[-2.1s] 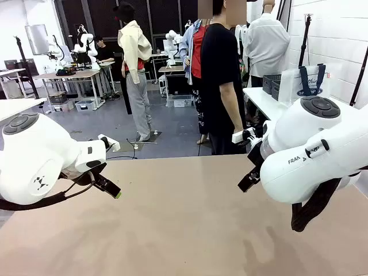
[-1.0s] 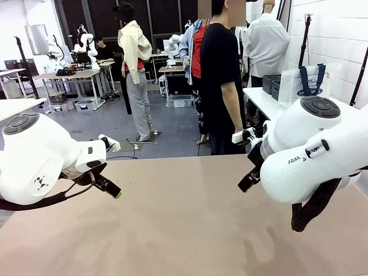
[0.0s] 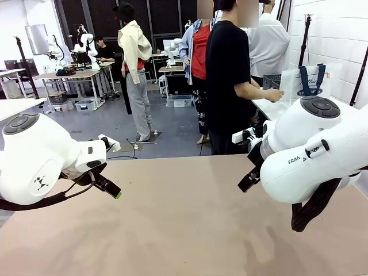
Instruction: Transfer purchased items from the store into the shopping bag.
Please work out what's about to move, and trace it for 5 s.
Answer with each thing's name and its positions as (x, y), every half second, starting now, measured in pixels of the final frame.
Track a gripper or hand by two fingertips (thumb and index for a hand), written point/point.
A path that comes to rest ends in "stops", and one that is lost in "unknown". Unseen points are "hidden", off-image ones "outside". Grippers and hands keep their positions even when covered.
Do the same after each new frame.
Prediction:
translucent shopping bag with navy handles: (308, 87) (306, 87) (300, 86) (293, 81) (283, 83) (250, 104) (207, 129) (185, 154) (181, 171) (180, 173) (180, 174)
hand on the left: (281, 91)/(284, 93) (283, 85)/(285, 88) (276, 81)/(278, 84) (265, 79)/(268, 83) (250, 80)/(253, 84) (220, 92)/(221, 96) (189, 106)/(187, 110) (173, 121)/(170, 127) (168, 131)/(164, 139) (164, 130)/(159, 142) (163, 138)/(160, 145)
hand on the right: (265, 94)/(269, 99) (269, 97)/(272, 101) (274, 100)/(281, 106) (268, 101)/(276, 106) (269, 107)/(276, 112) (248, 128)/(247, 134) (224, 148)/(226, 154) (209, 163)/(211, 172) (206, 169)/(208, 181) (211, 168)/(215, 178) (238, 141)/(241, 149)

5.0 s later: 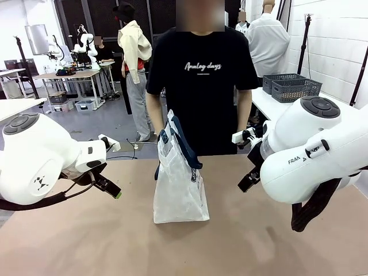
dark gray perforated basket: (296, 90) (296, 90) hidden hidden hidden (296, 90) (296, 90) (295, 90) (293, 90) (288, 89) (282, 87)
brown spiral notebook: (294, 95) hidden hidden hidden hidden (294, 95) (294, 95) (293, 95) (291, 95) (285, 94) (280, 93)
hand on the left: (163, 138)/(160, 145) (167, 137)/(163, 144) (170, 135)/(166, 141) (189, 143)/(184, 149) (208, 151)/(202, 157) (228, 152)/(223, 158) (252, 141)/(248, 147) (260, 127)/(254, 133) (264, 113)/(258, 119) (265, 102)/(265, 107) (265, 91)/(271, 95)
hand on the right: (238, 141)/(241, 149) (246, 138)/(249, 145) outside outside outside (248, 110)/(249, 119) (275, 88)/(271, 100) (278, 83)/(275, 96) (275, 82)/(274, 94) (266, 81)/(266, 90) (257, 79)/(259, 86)
robot's left gripper: (118, 196)/(100, 185) (124, 201)/(106, 191) (126, 170)/(107, 168) (139, 135)/(119, 137) (144, 131)/(125, 133) (155, 125)/(134, 131) (158, 128)/(136, 135) (161, 131)/(140, 139) (165, 131)/(143, 139) (171, 133)/(149, 140) (169, 132)/(147, 140)
robot's right gripper: (261, 175)/(242, 188) (244, 176)/(225, 189) (244, 152)/(226, 165) (232, 116)/(210, 123) (224, 112)/(203, 118) (203, 111)/(179, 114) (191, 119)/(167, 121) (190, 122)/(166, 124) (195, 119)/(171, 121) stops

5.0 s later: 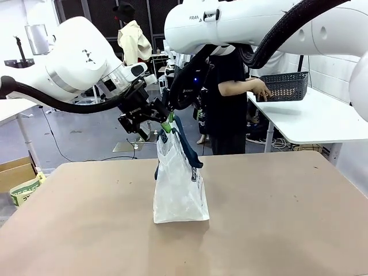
translucent shopping bag with navy handles: (180, 174) (180, 174) (179, 175) (179, 174) (180, 172) (180, 169) (176, 167) (164, 164) (164, 161) (167, 159) (168, 159)
dark gray perforated basket: (282, 87) (277, 102) (273, 117) (271, 132) (276, 148) (280, 165) (283, 176) (285, 180) stops
brown spiral notebook: (280, 93) (274, 107) (267, 120) (264, 135) (266, 150) (268, 165) (271, 175) (273, 178) (273, 178) (276, 178) (263, 146)
red and black tool: hidden hidden hidden (280, 136) (285, 151) (290, 167) (294, 177) (297, 181) stops
hand on the left: (265, 91)/(271, 95) (256, 96)/(259, 104) (247, 101)/(247, 113) (241, 109)/(240, 124) (242, 122)/(241, 137) (243, 135)/(241, 151) (244, 143)/(241, 160) (246, 145)/(241, 162) (268, 142)/(262, 156) (268, 161)/(257, 171) (254, 141)/(251, 146)
hand on the right: (257, 79)/(259, 86) (255, 88)/(258, 96) (252, 97)/(257, 106) (252, 107)/(258, 117) (254, 118)/(262, 128) (257, 130)/(265, 139) (259, 137)/(267, 148) (260, 138)/(266, 151) (269, 135)/(280, 144) (274, 136)/(279, 143) (273, 152)/(282, 158)
robot's left gripper: (169, 132)/(147, 140) (165, 133)/(143, 141) (161, 139)/(139, 145) (161, 140)/(141, 146) (161, 144)/(151, 147) (160, 142)/(160, 142) (143, 143)/(143, 143) (123, 143)/(122, 143) (113, 142)/(113, 142) (115, 144)/(115, 144) (117, 145)/(116, 145)
robot's right gripper: (195, 119)/(171, 121) (193, 122)/(169, 124) (195, 128)/(171, 132) (195, 129)/(173, 134) (190, 133)/(181, 135) (185, 132)/(184, 132) (191, 129)/(190, 129) (203, 129)/(202, 129) (211, 126)/(211, 126) stops

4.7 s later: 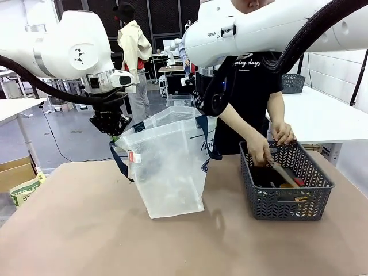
brown spiral notebook: (278, 169) (253, 130) (230, 99) (221, 99) (212, 99) (192, 93) (172, 86) (165, 84) stops
small yellow tool: (286, 187) (286, 187) (286, 185) (287, 176) (289, 167) (267, 136) (245, 105) (237, 93) (238, 93) (240, 93) (234, 95)
hand on the left: (270, 159)/(262, 165) (243, 128)/(243, 133) (219, 102)/(225, 107) (209, 96)/(214, 102) (198, 90)/(203, 96) (177, 82)/(184, 93) (156, 74)/(164, 90) (148, 72)/(157, 88) (150, 73)/(158, 86) stops
hand on the right: (275, 137)/(278, 144) (272, 163)/(284, 167) (270, 181)/(289, 185) (276, 172)/(290, 180) (281, 162)/(290, 174) (262, 130)/(266, 143) (243, 99)/(241, 112) (235, 87)/(232, 100) (235, 87)/(233, 100) (235, 87)/(235, 100) (233, 88)/(230, 101)

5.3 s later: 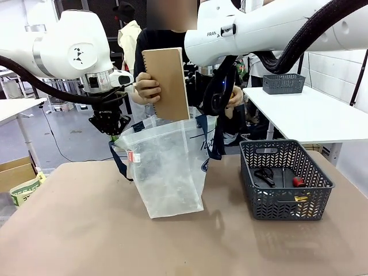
brown spiral notebook: (167, 85) (171, 138) (170, 178) (170, 185) stops
small yellow tool: (231, 95) (237, 95) (200, 74) (169, 106) hidden hidden hidden hidden hidden hidden hidden
black scissors: (266, 177) (266, 177) (266, 177) (266, 177) (266, 177) (266, 177) (266, 177) (273, 179) (234, 150) (194, 122) (164, 115)
white marker with blue cap: (262, 190) (262, 190) (262, 190) (262, 190) (262, 190) (262, 190) (262, 190) (269, 184) (226, 152) (183, 121) (149, 95)
slim dark pen: (283, 178) (283, 178) (283, 178) (283, 178) (283, 178) (283, 178) (283, 178) hidden hidden hidden (166, 116)
hand on the left: (149, 75)/(159, 84) (163, 108)/(157, 119) (160, 98)/(154, 110) (149, 87)/(150, 97) (158, 94)/(161, 101) (213, 114)/(214, 120) (271, 177)/(268, 186) (272, 179)/(266, 187) (231, 147)/(223, 156) (189, 116)/(180, 125) (158, 94)/(146, 104)
hand on the right: (232, 89)/(228, 102) (234, 90)/(233, 102) (195, 67)/(193, 78) (165, 108)/(173, 111) (155, 92)/(163, 98) (230, 106)/(230, 116) (276, 172)/(287, 181) (276, 175)/(286, 182) (237, 150)/(246, 158) (198, 124)/(206, 135) (166, 105)/(173, 117)

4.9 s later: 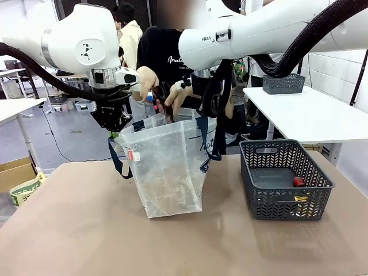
black scissors: (163, 99) (167, 178) (169, 201) stops
red and black tool: (297, 181) (297, 181) (297, 181) (297, 181) (297, 182) hidden hidden hidden hidden hidden (283, 163)
black and yellow tool: (295, 199) (295, 199) (295, 199) (295, 199) (295, 199) (288, 186) (274, 154) (243, 112) (213, 99) (188, 85) (174, 76)
yellow-handled screwdriver: (302, 206) (302, 206) (302, 206) (302, 206) (302, 206) (298, 201) (294, 199) (292, 199) (285, 188) (275, 175) (269, 167)
hand on the left: (156, 90)/(145, 100) (163, 108)/(152, 122) (196, 91)/(192, 101) (269, 164)/(261, 170) (285, 190)/(281, 197) (281, 185)/(278, 193) (276, 149)/(277, 164) (245, 106)/(252, 120) (216, 94)/(223, 108) (192, 80)/(199, 96) (177, 72)/(184, 89)
hand on the right: (166, 104)/(174, 116) (167, 108)/(167, 122) (225, 107)/(227, 118) (279, 163)/(287, 171) (288, 179)/(296, 184) (296, 180)/(304, 186) (294, 190)/(302, 197) (291, 193)/(300, 200) (282, 181)/(293, 190) (273, 167)/(285, 176) (267, 159)/(280, 168)

